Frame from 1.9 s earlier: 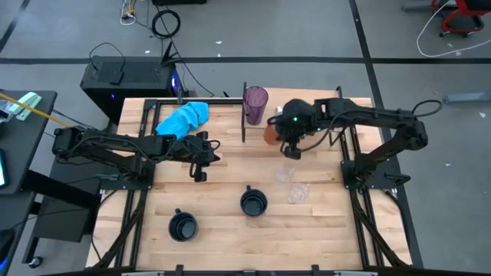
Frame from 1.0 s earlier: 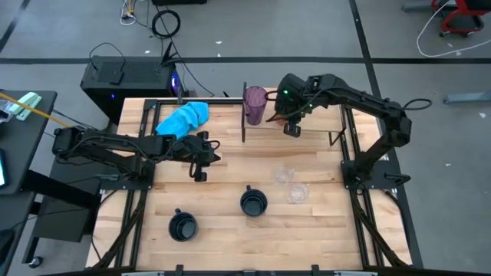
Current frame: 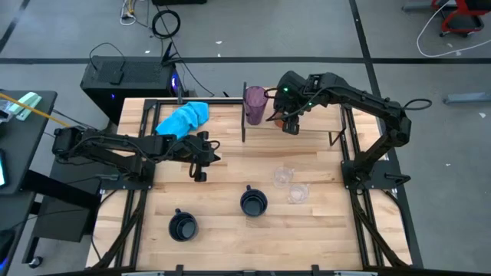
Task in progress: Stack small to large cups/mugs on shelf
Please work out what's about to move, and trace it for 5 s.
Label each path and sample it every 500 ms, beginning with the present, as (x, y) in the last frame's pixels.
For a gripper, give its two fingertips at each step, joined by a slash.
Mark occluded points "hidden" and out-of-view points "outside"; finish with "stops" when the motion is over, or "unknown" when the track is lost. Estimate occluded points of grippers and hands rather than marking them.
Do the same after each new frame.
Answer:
robot's right gripper: (281, 120)/(282, 111) (293, 120)/(298, 105) (303, 119)/(308, 105) (299, 122)/(302, 110) (295, 120)/(297, 108) (297, 120)/(298, 108) (298, 119)/(298, 107) (297, 117)/(296, 106) (293, 114)/(292, 104) (292, 112)/(291, 102) (292, 108)/(292, 98)

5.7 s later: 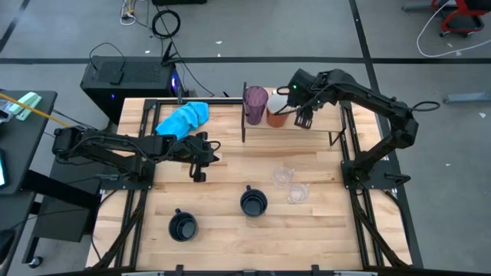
robot's left gripper: (219, 160)/(219, 160) (217, 168)/(217, 168) (217, 170)/(217, 170) (218, 168)/(218, 169) stops
robot's right gripper: (299, 115)/(302, 106) (287, 148)/(288, 139) (266, 170)/(267, 160) (252, 182)/(252, 172) (244, 187)/(244, 177) (239, 192)/(238, 181) (247, 200)/(245, 190) (249, 197)/(247, 186) (250, 197)/(248, 189) (249, 196)/(248, 194) (247, 189)/(247, 188)

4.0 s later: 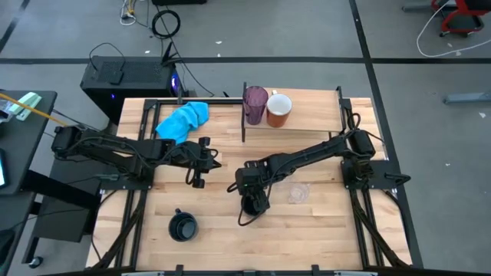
dark navy mug: (253, 202) (252, 200) (252, 199) (252, 187) (255, 179) (263, 174) (271, 169) (290, 150) (304, 128) (307, 113) (306, 114)
robot's right gripper: (250, 197)/(248, 189) (249, 196)/(248, 194) (247, 189)/(247, 188) (250, 177)/(250, 176) (253, 169)/(253, 168) (257, 168)/(257, 167) (271, 158)/(271, 157) (293, 140)/(294, 139) (307, 117)/(307, 116) (312, 103)/(312, 103) (310, 105)/(311, 103)

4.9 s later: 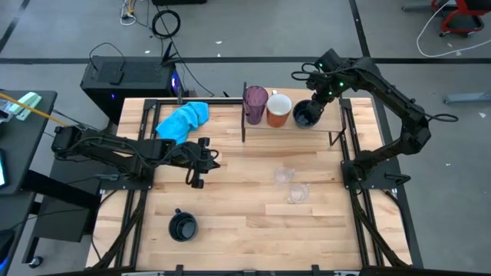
robot's left gripper: (220, 166)/(220, 167) (220, 166)/(219, 167) (219, 166)/(219, 167) (219, 166)/(219, 167) (219, 166)/(219, 167) (219, 165)/(219, 166) (219, 165)/(219, 166) (219, 165)/(218, 166) (218, 169)/(218, 170) (209, 182)/(209, 182) (189, 191)/(189, 192)
robot's right gripper: (310, 105)/(311, 104) (309, 102)/(312, 99) (317, 105)/(320, 102) (320, 115)/(323, 112) (324, 111)/(326, 108) (325, 121)/(327, 117) (320, 119)/(322, 116) (317, 131)/(319, 128) (286, 150)/(286, 146) (256, 158)/(256, 154) (246, 153)/(245, 148)

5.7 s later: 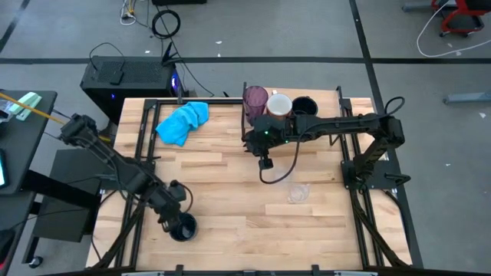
dark navy mug: (183, 226) (183, 226) (188, 222) (207, 203) (226, 187) (234, 186) stops
robot's left gripper: (173, 213)/(175, 217) (173, 214)/(176, 220) (187, 211)/(189, 214) (208, 193)/(209, 195) (227, 178)/(228, 180) (236, 174)/(237, 176) (236, 172)/(237, 177) (223, 169)/(224, 177) (222, 166)/(223, 171) (238, 168)/(238, 171) (248, 174)/(247, 177)
robot's right gripper: (245, 153)/(244, 148) (245, 154)/(244, 149) (245, 154)/(244, 150) (251, 157)/(250, 153) (265, 164)/(264, 159) (267, 164)/(266, 159) (260, 166)/(260, 161) (262, 166)/(261, 161) (261, 169)/(260, 165) (265, 176)/(264, 171) (265, 176)/(264, 171)

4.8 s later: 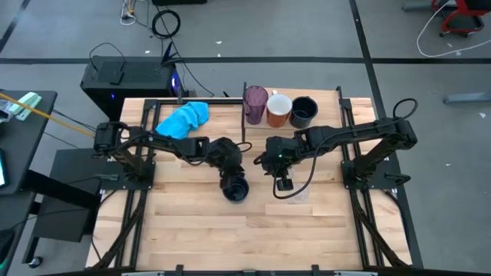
dark navy mug: (236, 189) (236, 189) (236, 189) (239, 194) (241, 197) (241, 197) (241, 196) (241, 195) (240, 193) (248, 182) (261, 164)
robot's left gripper: (243, 172)/(243, 175) (240, 169)/(240, 171) (230, 178)/(230, 178) (246, 181)/(246, 181) (248, 181)/(248, 182) (233, 176)/(233, 177) (227, 173)/(227, 173) (223, 168)/(223, 169) (222, 169)/(222, 170) (218, 169)/(218, 170) (217, 169)/(217, 170)
robot's right gripper: (266, 176)/(265, 171) (265, 176)/(264, 171) (263, 175)/(262, 171) (263, 175)/(262, 171) (267, 179)/(266, 174) (261, 191)/(260, 183) (257, 198)/(255, 188) (255, 198)/(253, 189) (254, 195)/(253, 192) (256, 188)/(255, 185) (272, 172)/(271, 169)

